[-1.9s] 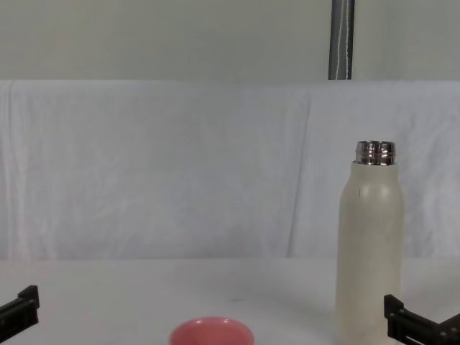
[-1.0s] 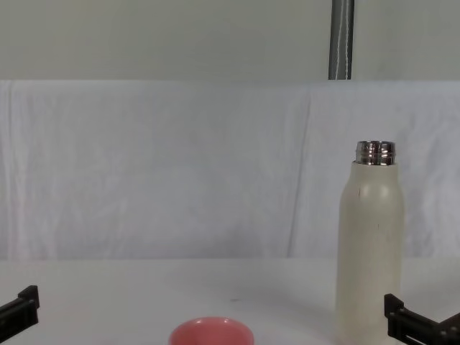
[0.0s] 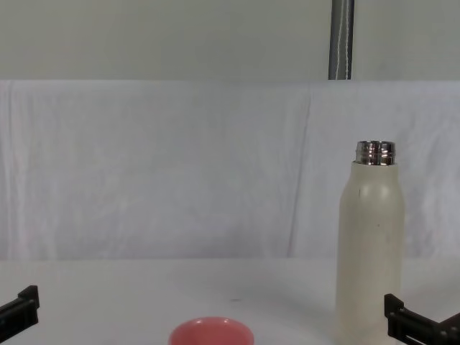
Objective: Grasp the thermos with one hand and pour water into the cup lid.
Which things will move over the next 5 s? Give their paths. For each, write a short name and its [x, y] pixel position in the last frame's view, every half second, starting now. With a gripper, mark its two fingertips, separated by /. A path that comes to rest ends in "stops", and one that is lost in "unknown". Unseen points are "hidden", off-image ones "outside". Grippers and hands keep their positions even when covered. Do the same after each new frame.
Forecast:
robot's right gripper: [386, 295]/outside [386, 295]/outside [386, 295]/outside [386, 295]/outside [386, 295]/outside [384, 289]/[457, 279] [381, 276]/[447, 267] [370, 259]/[430, 251] [355, 263]/[412, 257] [348, 266]/[404, 262] [344, 270]/[399, 268]

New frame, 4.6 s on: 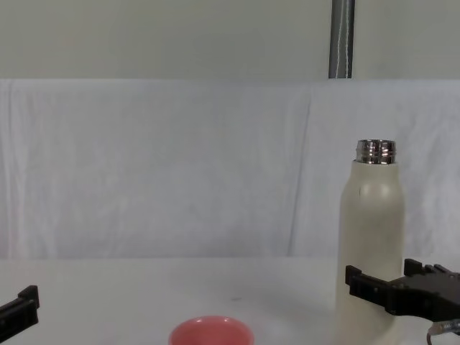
cream thermos bottle: [371, 250] [370, 250] [370, 250] [369, 249] [369, 249] [369, 249] [369, 246] [372, 227] [377, 196] [378, 182] [378, 199]
robot's right gripper: [347, 267]/[402, 263] [344, 271]/[398, 268] [337, 267]/[390, 264] [329, 262]/[381, 259] [330, 262]/[379, 259] [330, 262]/[379, 259] [330, 262]/[380, 259] [332, 232]/[380, 228] [341, 212]/[389, 193] [342, 212]/[391, 183] [344, 236]/[392, 198]

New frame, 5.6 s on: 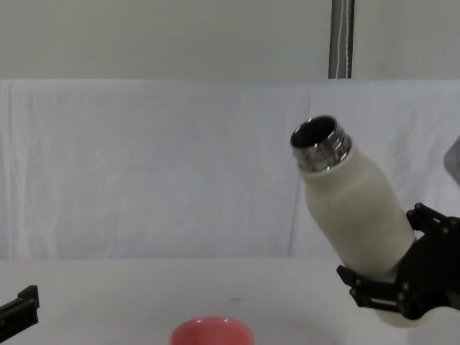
cream thermos bottle: [364, 225] [346, 252] [326, 260] [319, 252] [308, 249] [300, 255] [296, 263] [295, 270] [294, 276] [293, 274] [291, 272]
robot's right gripper: [338, 266]/[382, 215] [335, 294]/[371, 233] [326, 300]/[354, 234] [324, 287]/[347, 221] [315, 277]/[334, 211] [310, 284]/[326, 217] [307, 289]/[322, 222] [308, 298]/[321, 231] [309, 296]/[320, 229] [309, 290]/[319, 224] [307, 287]/[317, 221]

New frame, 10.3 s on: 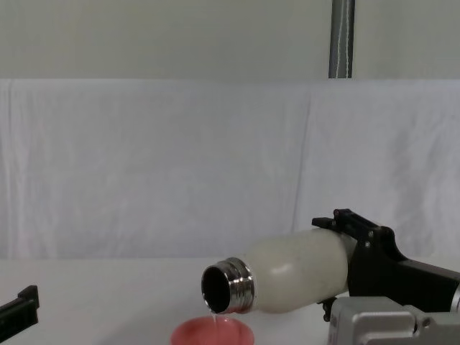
cream thermos bottle: [288, 272] [289, 274] [289, 275] [290, 275] [290, 275] [287, 268] [295, 236] [321, 206] [371, 190] [400, 190] [399, 217]
robot's right gripper: [304, 289]/[313, 222] [305, 290]/[313, 224] [304, 291]/[313, 224] [304, 291]/[313, 224] [305, 290]/[313, 223] [303, 288]/[312, 221] [297, 274]/[312, 206] [304, 231]/[342, 175] [344, 200]/[395, 170] [367, 210]/[420, 196] [370, 239]/[422, 231]

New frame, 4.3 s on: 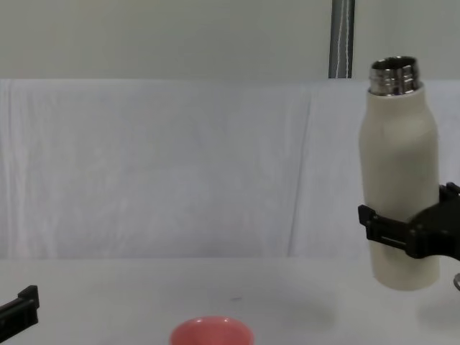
cream thermos bottle: [400, 180] [400, 206] [399, 233] [379, 233] [371, 239] [368, 243] [367, 247] stops
robot's right gripper: [360, 205]/[413, 185] [371, 227]/[424, 219] [359, 247]/[408, 239] [340, 244]/[388, 238] [332, 252]/[380, 246] [327, 257]/[375, 251] [328, 259]/[376, 253] [328, 261]/[376, 255] [327, 261]/[378, 255] [327, 261]/[378, 255] [328, 258]/[378, 250]

